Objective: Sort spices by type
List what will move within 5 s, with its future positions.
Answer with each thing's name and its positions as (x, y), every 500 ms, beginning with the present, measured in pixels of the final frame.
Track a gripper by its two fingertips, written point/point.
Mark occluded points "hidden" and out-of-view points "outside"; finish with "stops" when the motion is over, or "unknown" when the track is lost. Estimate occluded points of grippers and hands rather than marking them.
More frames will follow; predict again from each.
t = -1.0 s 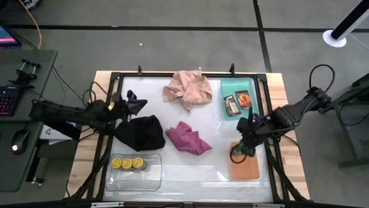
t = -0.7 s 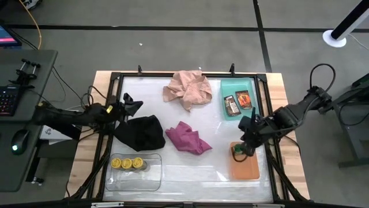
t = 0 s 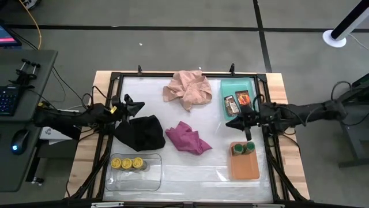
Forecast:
robot's left gripper: (145, 104)/(145, 104) (145, 104)/(145, 104) (145, 104)/(145, 104) (145, 104)/(145, 104) (146, 104)/(146, 104) (144, 104)/(144, 104) (146, 119)/(146, 119) (144, 127)/(144, 127) stops

